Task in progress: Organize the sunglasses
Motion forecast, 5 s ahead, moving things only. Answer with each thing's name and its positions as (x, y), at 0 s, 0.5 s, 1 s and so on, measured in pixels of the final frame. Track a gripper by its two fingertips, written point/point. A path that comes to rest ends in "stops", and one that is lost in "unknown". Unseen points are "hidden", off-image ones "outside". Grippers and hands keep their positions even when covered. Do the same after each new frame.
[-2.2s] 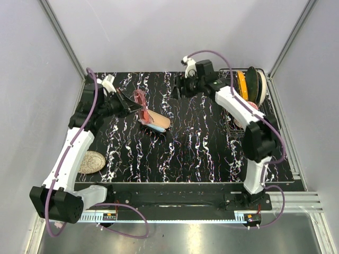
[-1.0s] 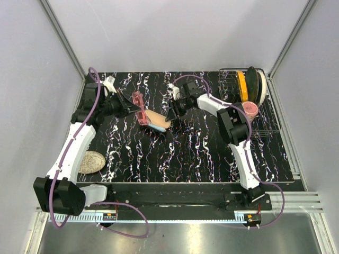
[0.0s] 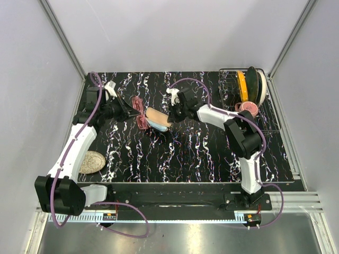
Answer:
pink sunglasses: (139, 113) (145, 117) (150, 120) (155, 124) (156, 126) (157, 128) (158, 128) (158, 128) (159, 128) (159, 128) hidden
robot's left gripper: (139, 113)/(139, 113) (138, 117)/(138, 117) (146, 125)/(146, 125) (153, 124)/(153, 124) (153, 129)/(154, 128) (153, 128)/(153, 128) (154, 126)/(154, 126) (155, 127)/(157, 126) (156, 127)/(158, 126) (159, 125)/(161, 124) (161, 126)/(163, 125)
robot's right gripper: (169, 121)/(169, 121) (173, 121)/(174, 121) (178, 128)/(178, 128) stops

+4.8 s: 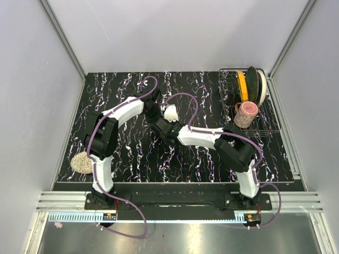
robot's left gripper: (160, 126)/(162, 125) (161, 125)/(163, 124) (158, 125)/(161, 123) (156, 126)/(159, 124) (157, 128)/(159, 127) (157, 129)/(158, 129) stops
robot's right gripper: (177, 130)/(177, 130) (177, 130)/(178, 130) (172, 132)/(179, 131) (170, 130)/(178, 128) (169, 124)/(176, 122) (159, 121)/(163, 120) (161, 127)/(164, 126) (161, 127)/(162, 127) (161, 127)/(162, 126) (162, 124)/(165, 123) (165, 135)/(165, 135)

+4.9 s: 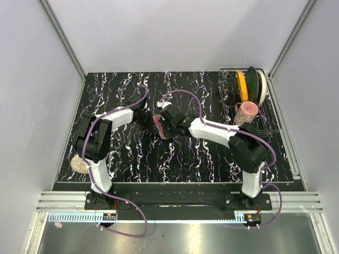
robot's right gripper: (165, 135)/(165, 135) (165, 137)/(165, 137) (165, 136)/(165, 136) (163, 132)/(166, 131) (158, 124)/(163, 122) (160, 122)/(163, 120) stops

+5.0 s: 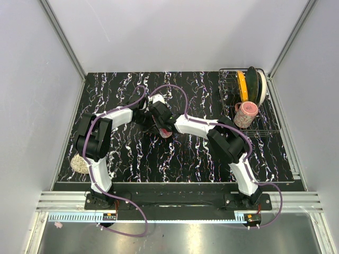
robot's right gripper: (162, 122)/(162, 121) (162, 122)/(163, 121) (161, 118)/(164, 117) (166, 113)/(171, 111) (164, 119)/(169, 118) (162, 121)/(166, 121) (165, 116)/(170, 116) (166, 114)/(171, 113) (167, 115)/(169, 115) (166, 116)/(168, 116) (162, 118)/(164, 117)

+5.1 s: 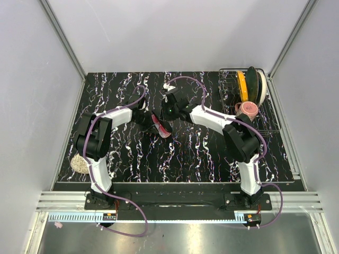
black glasses case with tan lining: (162, 124) (163, 126) (163, 126) (165, 126) (165, 126) (165, 125) (165, 124) (165, 124) (167, 124) (178, 120) (196, 113)
robot's left gripper: (159, 132)/(159, 132) (159, 130)/(159, 130) (158, 130)/(159, 130) (154, 130)/(155, 129) (137, 126)/(146, 121) (131, 132)/(141, 126) (134, 129)/(144, 124) (132, 128)/(142, 123) stops
robot's right gripper: (160, 119)/(162, 119) (160, 125)/(162, 125) (160, 127)/(162, 126) (160, 127)/(162, 127) (159, 124)/(173, 118) (161, 119)/(175, 113) (160, 118)/(177, 119) (162, 118)/(176, 126) (163, 117)/(175, 125) (187, 115)/(197, 118) (190, 112)/(201, 109)

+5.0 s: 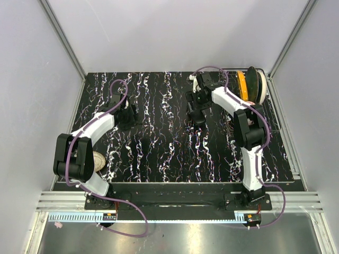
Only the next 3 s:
robot's left gripper: (132, 128)/(142, 124) (132, 129)/(142, 124) (132, 129)/(143, 125) (128, 124)/(143, 118) (122, 114)/(139, 111) (118, 110)/(136, 107) (117, 109)/(135, 106)
robot's right gripper: (190, 112)/(201, 109) (190, 116)/(202, 114) (193, 115)/(204, 115) (196, 102)/(212, 103) (222, 103)/(241, 106) (229, 96)/(248, 102) (228, 96)/(247, 102)

